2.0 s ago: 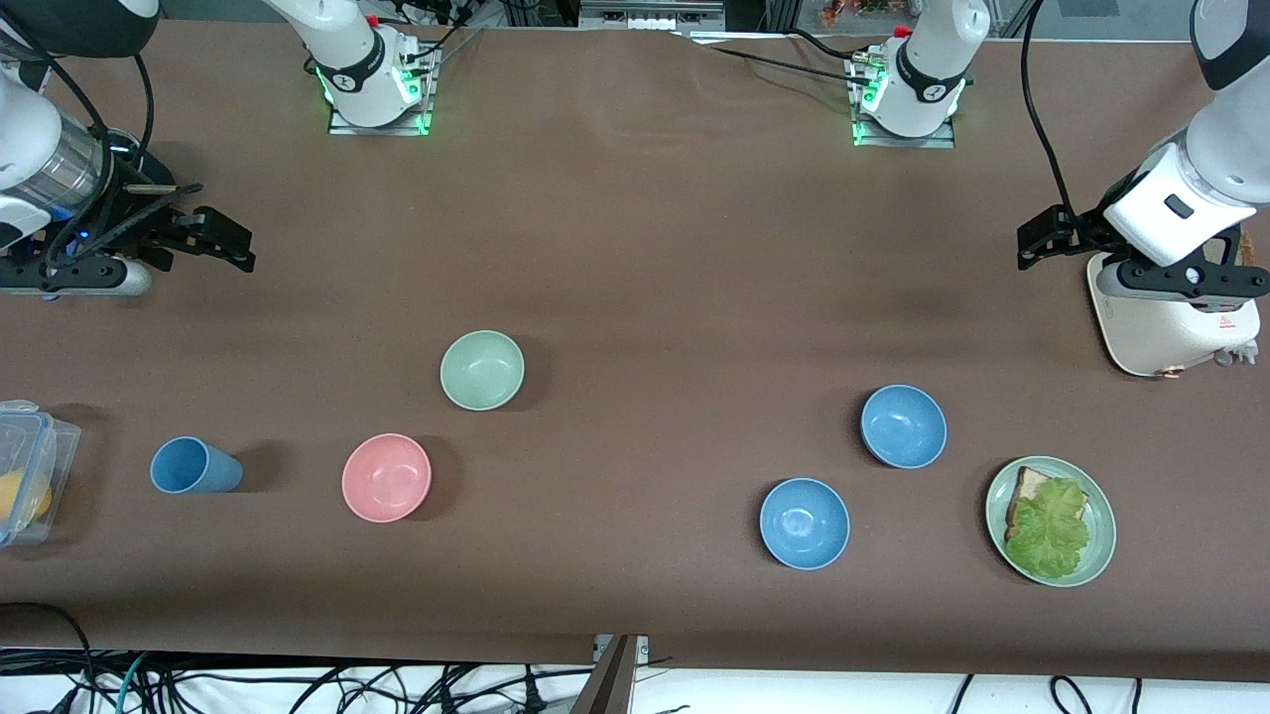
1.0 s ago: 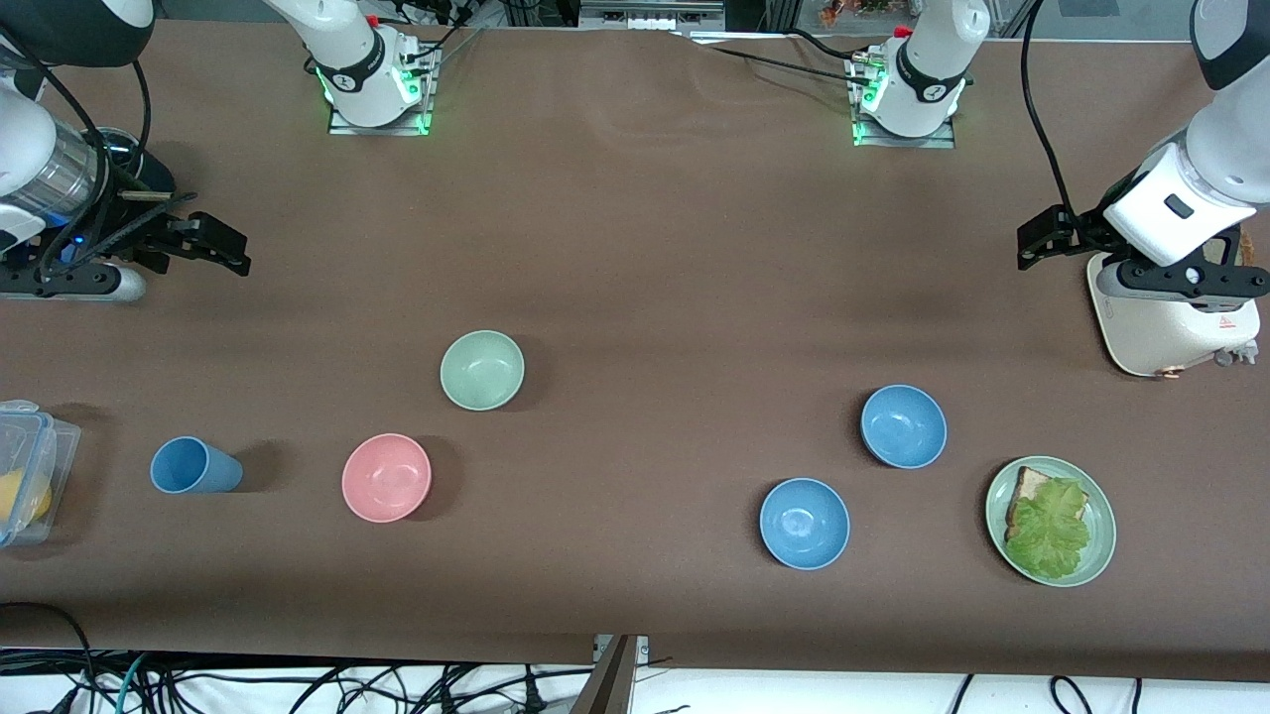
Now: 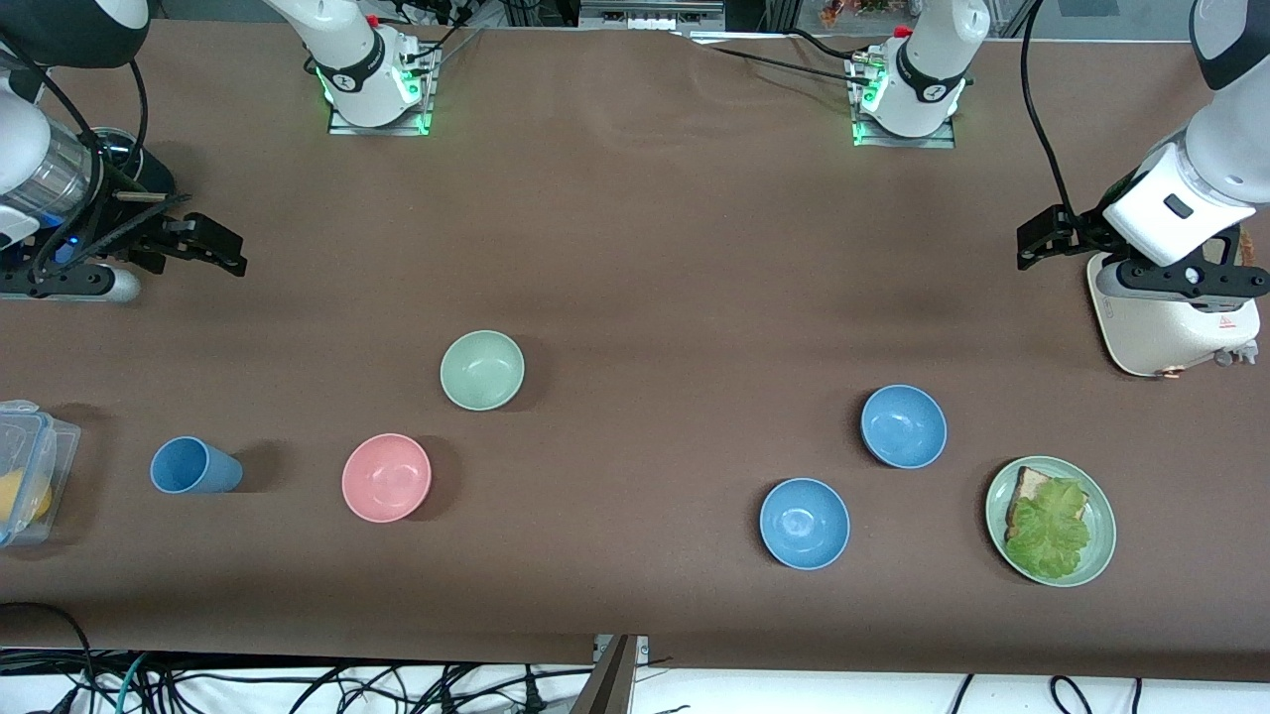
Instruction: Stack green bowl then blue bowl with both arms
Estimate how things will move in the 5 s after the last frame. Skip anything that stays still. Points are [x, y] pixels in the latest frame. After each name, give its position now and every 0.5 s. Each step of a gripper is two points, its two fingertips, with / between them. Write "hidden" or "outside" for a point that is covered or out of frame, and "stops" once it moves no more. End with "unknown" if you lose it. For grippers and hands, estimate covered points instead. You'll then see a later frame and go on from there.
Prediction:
green bowl: [482, 371] [482, 371] [482, 371] [482, 371] [482, 371] [482, 371] [482, 371] [482, 371] [482, 371] [482, 370] [528, 361]
robot's right gripper: [166, 266]/[240, 269] [163, 268]/[237, 271] [160, 277]/[234, 279] [161, 282]/[235, 285] [160, 285]/[234, 287] [185, 293]/[258, 294] [287, 327]/[354, 319] [377, 361]/[430, 355] [411, 369]/[459, 364] [430, 370]/[454, 369] [468, 368]/[470, 368]

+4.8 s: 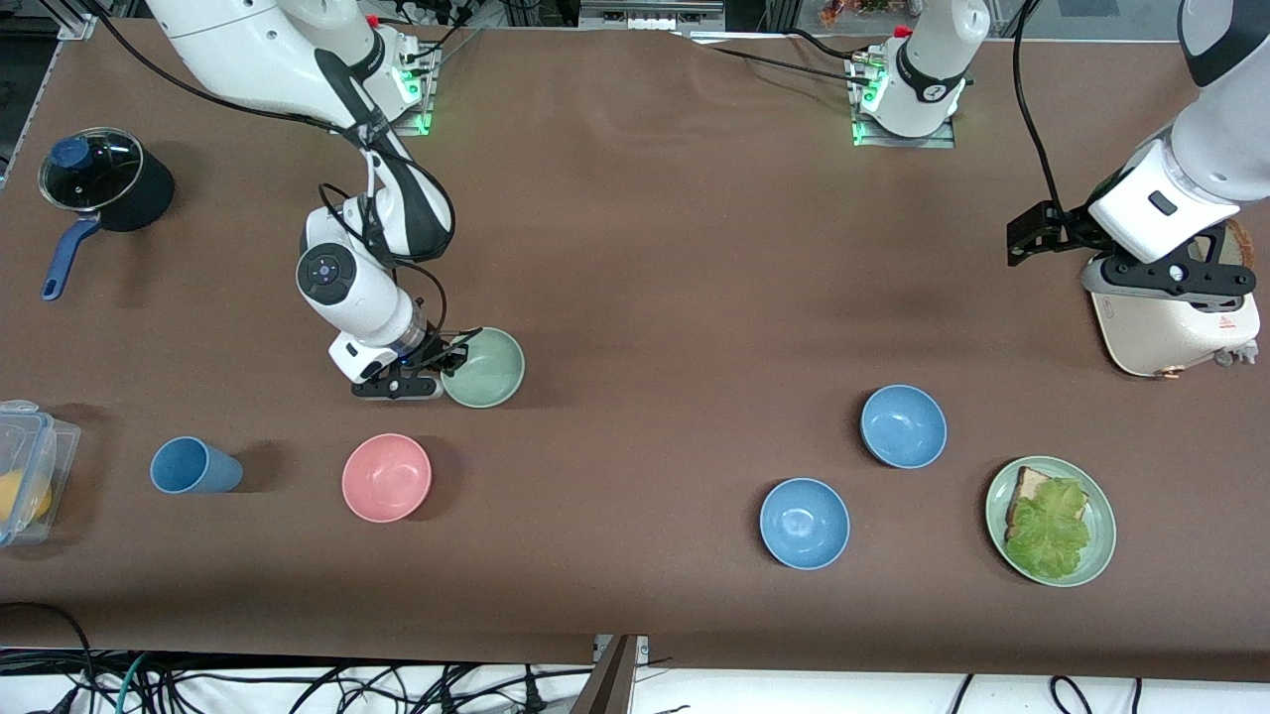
green bowl: [482, 367] [593, 352] [670, 350] [693, 354] stops
robot's right gripper: [447, 371]/[450, 371] [533, 359]/[536, 359] [644, 350]/[647, 350] [653, 353]/[656, 353] [640, 369]/[664, 369] [468, 392]/[531, 397] [274, 279]/[346, 284] [210, 256]/[281, 259] [160, 264]/[233, 263] [156, 271]/[230, 269] [134, 274]/[211, 272]

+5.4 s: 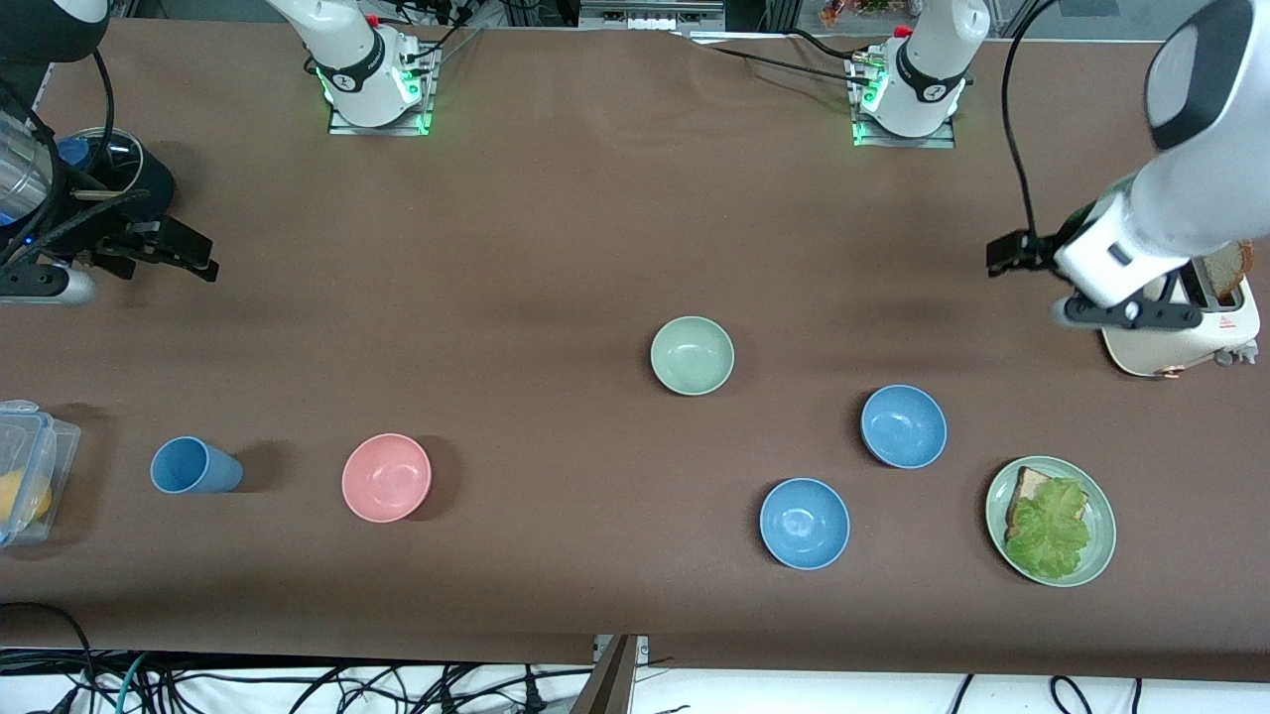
blue bowl: [903, 426] [903, 426] [903, 426] [903, 427] [901, 428] [851, 401] [728, 353] [684, 340] [691, 350] stops
robot's left gripper: [993, 269]/[1066, 274] [938, 383]/[1001, 390] [907, 428]/[961, 445] [918, 439]/[949, 454] [932, 448]/[935, 449] [900, 423]/[903, 425] [749, 361]/[752, 362] [721, 354]/[724, 355] [714, 354]/[735, 359] [726, 356]/[782, 369] [844, 314]/[916, 321]

